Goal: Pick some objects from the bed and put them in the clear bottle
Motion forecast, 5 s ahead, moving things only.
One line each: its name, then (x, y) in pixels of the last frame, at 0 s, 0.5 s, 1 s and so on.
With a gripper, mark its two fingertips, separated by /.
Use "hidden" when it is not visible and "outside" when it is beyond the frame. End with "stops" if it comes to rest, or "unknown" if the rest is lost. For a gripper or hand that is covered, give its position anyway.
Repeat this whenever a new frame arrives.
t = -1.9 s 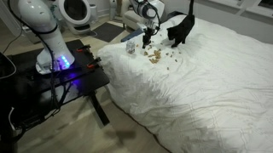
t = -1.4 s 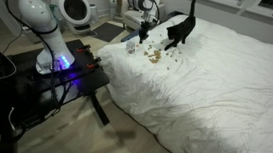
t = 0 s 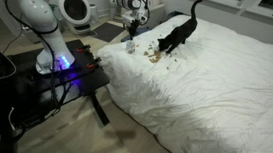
tan peanut: (131, 41) (131, 45) (130, 49) (130, 51) stops
gripper: (131, 40)/(131, 40) (132, 41)/(131, 40) (134, 42)/(130, 39) (137, 40)/(132, 37) (147, 41)/(141, 37) (150, 43)/(145, 39) (150, 46)/(145, 42) (150, 48)/(145, 44) (151, 50)/(146, 46) (151, 53)/(146, 49) (150, 54)/(145, 50)

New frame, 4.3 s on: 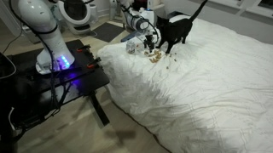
tan peanut: (146, 54) (146, 54) (146, 54) (146, 54) (148, 54) (148, 52) (147, 50) (144, 46) (140, 42) (136, 40) (133, 38)
gripper: (151, 52)/(146, 48) (151, 54)/(145, 50) (149, 56)/(144, 52) (148, 56)/(145, 53) (148, 55)/(148, 54) (149, 53)/(149, 53) (148, 51)/(148, 50) (145, 48)/(145, 47) (141, 42)/(141, 42) (137, 39)/(137, 39) (133, 39)/(132, 39)

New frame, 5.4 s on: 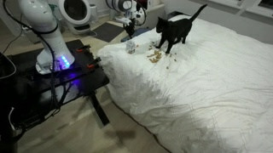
tan peanut: (131, 39) (130, 40) (130, 41) (130, 43) (130, 44) (131, 44) (131, 45) (131, 45) (131, 46) (131, 51) (131, 51)
gripper: (131, 39)/(130, 39) (130, 39)/(129, 39) (130, 40)/(130, 40) (130, 42)/(130, 42) (130, 44)/(130, 43) (131, 44)/(131, 44) (132, 46)/(131, 45) stops

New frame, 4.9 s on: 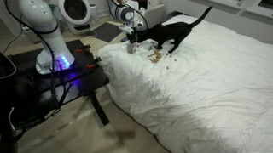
gripper: (133, 46)/(131, 45) (132, 45)/(132, 45) (132, 43)/(132, 43) (134, 38)/(134, 38) (137, 38)/(137, 38) (142, 39)/(142, 39) (146, 39)/(146, 39) (149, 38)/(149, 38) (150, 40)/(148, 39) (152, 44)/(147, 40) (155, 49)/(149, 45)

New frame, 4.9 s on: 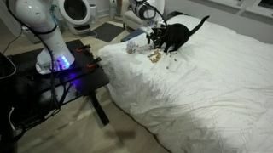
gripper: (155, 49)/(149, 44) (157, 52)/(151, 47) (158, 56)/(152, 51) (157, 59)/(152, 54) (157, 61)/(151, 56) (156, 62)/(151, 57) (157, 63)/(151, 58) (157, 64)/(152, 59) (156, 63)/(153, 61) (156, 62)/(154, 61) (155, 61)/(155, 61)

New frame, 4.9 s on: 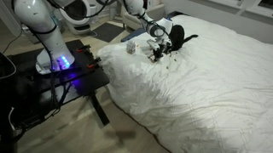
tan peanut: (152, 61) (152, 61) (152, 61) (152, 61) (152, 61) (152, 61) (152, 61) (152, 61) (153, 60) (153, 57) (154, 54)
gripper: (156, 61)/(155, 61) (155, 61)/(155, 61) (158, 54)/(158, 54) (157, 54)/(155, 52) (155, 58)/(151, 53) (157, 61)/(152, 56) (157, 62)/(152, 57) (154, 62)/(152, 59) (153, 61)/(153, 61) (154, 60)/(154, 60) (155, 55)/(154, 55)

